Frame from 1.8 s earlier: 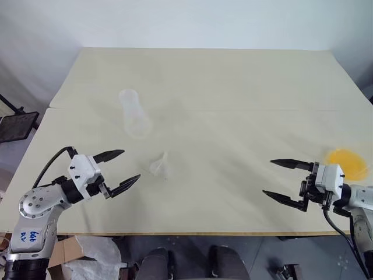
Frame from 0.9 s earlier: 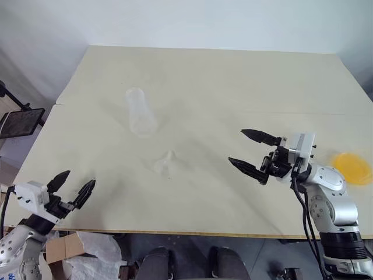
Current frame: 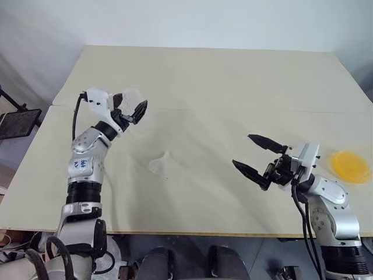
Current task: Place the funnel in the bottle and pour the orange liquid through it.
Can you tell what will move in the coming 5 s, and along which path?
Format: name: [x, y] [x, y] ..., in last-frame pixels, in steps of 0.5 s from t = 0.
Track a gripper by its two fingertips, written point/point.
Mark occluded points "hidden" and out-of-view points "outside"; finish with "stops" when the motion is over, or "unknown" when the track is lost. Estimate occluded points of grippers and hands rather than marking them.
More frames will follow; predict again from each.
frosted plastic conical bottle: [136, 116] [140, 110] [173, 120] [235, 144] stops
small clear funnel: [159, 163] [154, 158] [151, 155] hidden hidden [142, 157] [161, 180] [176, 188] [178, 174] [178, 155] [168, 152]
left gripper: [122, 93]/[147, 100] [127, 90]/[149, 95] [167, 101]/[184, 109] [243, 124]/[251, 143] [210, 113]/[218, 136] [177, 103]/[185, 128] [103, 159]/[121, 175] [116, 180]/[132, 199] [137, 174]/[153, 194] [154, 164]/[171, 184] [146, 145]/[158, 167]
right gripper: [248, 135]/[232, 160] [250, 133]/[233, 157] [270, 139]/[248, 161] [308, 153]/[278, 173] [297, 147]/[271, 169] [286, 141]/[263, 166] [239, 153]/[231, 185] [234, 155]/[227, 188] [242, 157]/[233, 188] [251, 159]/[241, 190] [251, 158]/[239, 187]

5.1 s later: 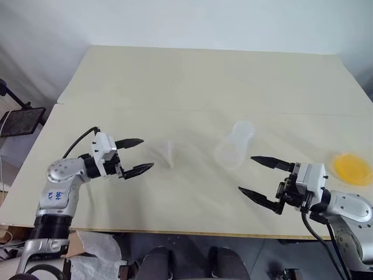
small clear funnel: [166, 152] [168, 152] [182, 153] [186, 155] [189, 157] [184, 158] [183, 153] [180, 137] [209, 130] [238, 123] [243, 124]
left gripper: [144, 141]/[154, 163] [163, 149]/[168, 173] [168, 128]/[176, 152] [175, 137]/[178, 160] [181, 146]/[180, 169] [174, 152]/[173, 170] [171, 152]/[171, 161] [169, 140]/[169, 142] [199, 132]/[197, 137] [229, 124]/[225, 131] [219, 110]/[214, 142]
right gripper: [250, 157]/[238, 187] [251, 159]/[238, 188] [252, 159]/[238, 187] [253, 158]/[238, 186] [253, 157]/[237, 185] [259, 157]/[242, 185] [268, 159]/[249, 187] [286, 155]/[262, 183] [306, 155]/[276, 178] [326, 155]/[290, 173] [357, 160]/[316, 171]

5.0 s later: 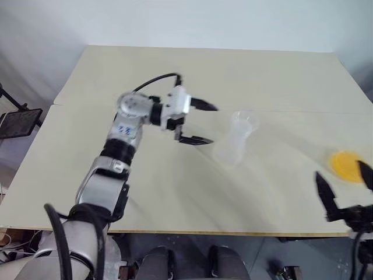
tall clear juice carafe: [364, 150] [364, 150] [364, 150] [340, 138] [316, 125] [289, 114] [288, 100] [293, 91] [298, 85] [301, 81] [304, 78]
left gripper: [219, 110]/[214, 142] [164, 135]/[170, 160] [170, 143]/[175, 168] [171, 140]/[178, 165] [173, 137]/[180, 163] [175, 134]/[184, 158] [185, 133]/[195, 157] [186, 132]/[196, 156] [189, 133]/[199, 157] [190, 132]/[201, 156] [191, 131]/[203, 156]
right gripper: [357, 160]/[316, 171] outside outside outside outside [307, 92]/[277, 105] [276, 85]/[258, 111] [269, 85]/[257, 113] [268, 86]/[260, 111] stops

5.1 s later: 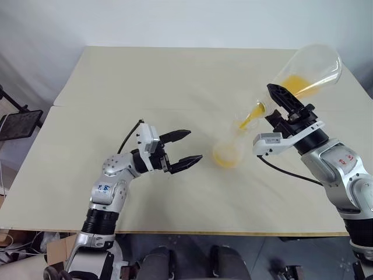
tall clear juice carafe: [304, 78] [306, 74] [307, 71] [309, 69] [308, 69] [307, 69] [308, 78] [313, 99] [318, 121] [317, 138] [314, 138]
right gripper: [268, 84]/[262, 112] [268, 82]/[263, 110] [269, 80]/[264, 109] [269, 79]/[264, 107] [269, 80]/[264, 108] [268, 82]/[264, 109] [279, 86]/[272, 109] [308, 95]/[293, 109] [337, 105]/[313, 110] [349, 118]/[320, 118] [354, 113]/[320, 116]

